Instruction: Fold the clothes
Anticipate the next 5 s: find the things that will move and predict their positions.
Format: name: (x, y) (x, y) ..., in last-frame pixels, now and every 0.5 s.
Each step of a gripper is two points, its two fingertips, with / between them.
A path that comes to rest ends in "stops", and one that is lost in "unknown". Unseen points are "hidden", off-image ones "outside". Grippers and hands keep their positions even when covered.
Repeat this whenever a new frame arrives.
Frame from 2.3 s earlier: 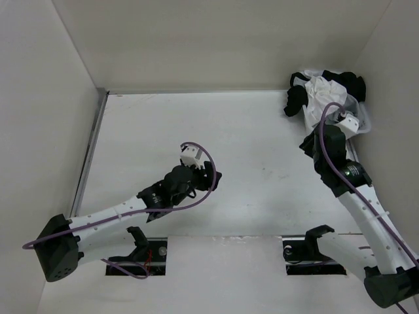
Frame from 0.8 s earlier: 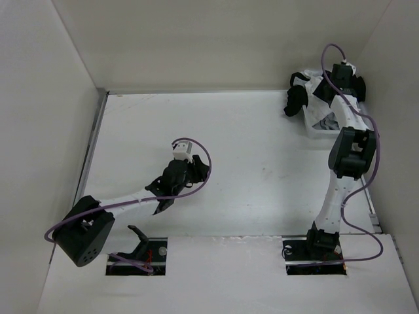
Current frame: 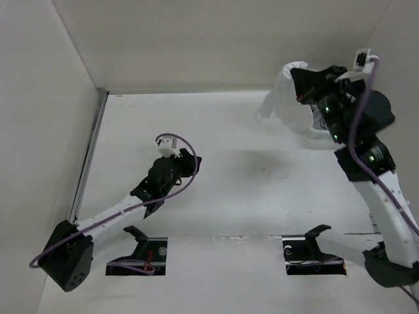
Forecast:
white tank top: (287, 98) (247, 140) (224, 162) (227, 154) (228, 150) (228, 150) (228, 150) (223, 156) (223, 172) (218, 181) (208, 172)
robot's left gripper: (191, 158)/(200, 157) (168, 153)/(176, 149) (182, 163)/(187, 161) (202, 171)/(210, 173) (205, 173)/(211, 175) (199, 179)/(206, 181) (201, 179)/(203, 180) (195, 164)/(196, 164) (187, 122)/(189, 123) (165, 109)/(167, 109) (162, 105)/(163, 105)
robot's right gripper: (295, 66)/(295, 66) (237, 116)/(237, 116) (232, 111)/(237, 113) (241, 183)/(244, 183) (243, 191)/(249, 192) (238, 198)/(244, 198) (231, 201)/(235, 201) (234, 190)/(234, 190) (261, 152)/(261, 152) (279, 127)/(279, 127) (244, 102)/(244, 102)

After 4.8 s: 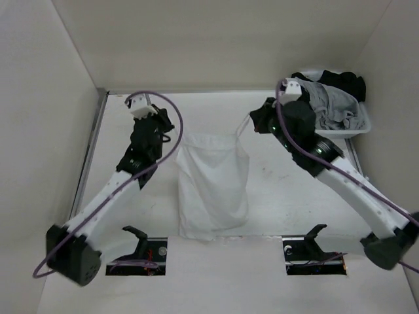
white tank top: (213, 185) (211, 139) (213, 130) (213, 131) (213, 131) (213, 131) (212, 137) (217, 165) stops
robot's left gripper: (163, 109)/(165, 108) (164, 90)/(166, 89) (164, 124)/(168, 122) (166, 141)/(173, 138) (171, 140)/(174, 139) (172, 139)/(174, 139) (171, 140)/(172, 140) (165, 145)/(166, 144) (166, 157)/(168, 157) (167, 163)/(168, 162) (167, 163)/(168, 163)
robot's right gripper: (252, 112)/(252, 112) (249, 87)/(249, 87) (251, 118)/(251, 118) (240, 148)/(242, 148) (238, 151)/(242, 152) (240, 144)/(244, 146) (244, 142)/(244, 142) (247, 159)/(247, 159) (248, 152)/(251, 153) (239, 185)/(243, 186) (238, 180)/(242, 181)

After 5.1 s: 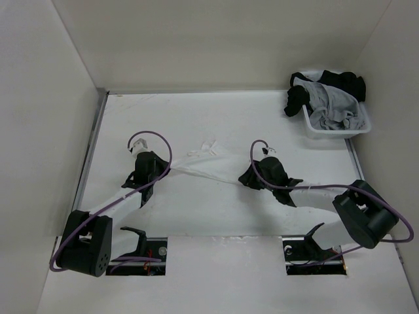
white tank top: (217, 166) (217, 166) (214, 159) (211, 160) (207, 162) (211, 108) (212, 130) (209, 152) (209, 158) (210, 143) (210, 139)
robot's left gripper: (167, 163)/(168, 163) (167, 163)/(168, 163) (167, 162)/(168, 161) (149, 120)/(150, 120) (157, 112)/(158, 111) (157, 83)/(158, 82) (168, 148)/(169, 147) (165, 175)/(166, 174) (168, 144)/(168, 142) (168, 111)/(171, 107) (166, 153)/(170, 148)
robot's right gripper: (239, 178)/(242, 179) (240, 179)/(242, 180) (242, 176)/(242, 176) (270, 144)/(270, 144) (251, 126)/(251, 126) (250, 79)/(250, 79) (251, 151)/(251, 151) (240, 197)/(240, 197) (244, 148)/(244, 148) (247, 109)/(248, 109) (250, 140)/(250, 140)

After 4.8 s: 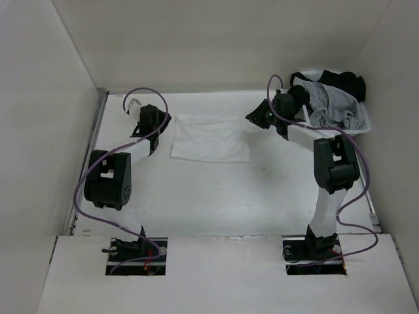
white tank top: (210, 139) (210, 139) (211, 143) (211, 148) (211, 158) (208, 189) (210, 177) (213, 171) (217, 177) stops
robot's left gripper: (164, 121)/(168, 115) (166, 159)/(170, 154) (170, 155)/(172, 153) (171, 155)/(172, 154) (163, 144)/(164, 143) (166, 147)/(167, 146) (173, 139)/(173, 138) (169, 159)/(170, 158) (167, 179)/(170, 176) (166, 171)/(169, 168) (170, 168)/(173, 165)
robot's right gripper: (247, 117)/(250, 120) (249, 153)/(251, 154) (249, 160)/(252, 162) (248, 160)/(248, 160) (257, 157)/(257, 157) (253, 158)/(253, 158) (252, 139)/(252, 139) (258, 165)/(258, 165) (254, 192)/(255, 193) (253, 183)/(259, 186) (256, 179)/(256, 179)

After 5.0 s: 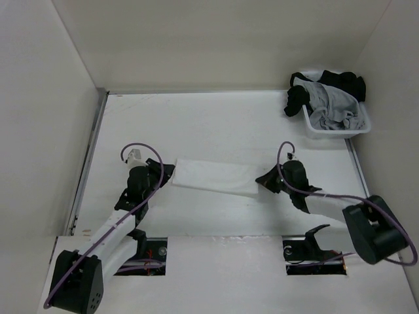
white tank top: (217, 177) (233, 177) (231, 178) (239, 179) (239, 179) (238, 179) (235, 179) (226, 179) stops
robot's left gripper: (170, 168)/(173, 165) (182, 169)/(185, 167) (184, 167)/(187, 165) (199, 169)/(206, 165) (198, 183)/(205, 181) (199, 185)/(204, 183) (198, 179)/(199, 178) (184, 178)/(186, 177) (185, 179)/(186, 178) (186, 178)/(187, 177) (178, 152)/(179, 152)
robot's right gripper: (256, 179)/(256, 179) (262, 158)/(262, 158) (245, 161)/(245, 161) (281, 174)/(281, 174) (276, 167)/(276, 167) (275, 167)/(275, 167) (273, 180)/(276, 182) (258, 191)/(265, 195) (255, 197)/(259, 199) (259, 196)/(259, 196) (271, 158)/(271, 158)

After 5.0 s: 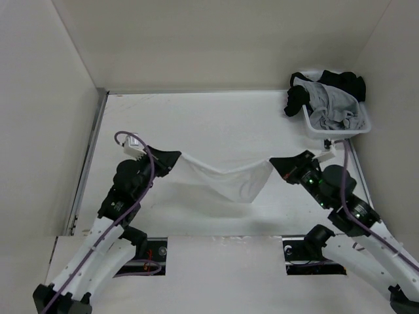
white tank top: (226, 177) (226, 184) (221, 199) (221, 199) (220, 197) (219, 195) (217, 142) (216, 129) (211, 182) (211, 177) (212, 164)
robot's left gripper: (178, 152)/(179, 152) (171, 156)/(172, 155) (173, 184)/(176, 182) (179, 190)/(183, 187) (181, 200)/(186, 197) (186, 194)/(187, 193) (177, 121)/(178, 120) (173, 125)/(173, 124) (168, 150)/(168, 149) (177, 154)/(178, 153) (176, 142)/(176, 141)
robot's right gripper: (271, 158)/(271, 158) (275, 169)/(275, 169) (261, 183)/(261, 183) (259, 178)/(259, 178) (259, 178)/(259, 178) (259, 177)/(259, 177) (258, 115)/(258, 115) (260, 137)/(260, 137) (264, 163)/(264, 163) (250, 152)/(250, 152) (254, 150)/(254, 150)

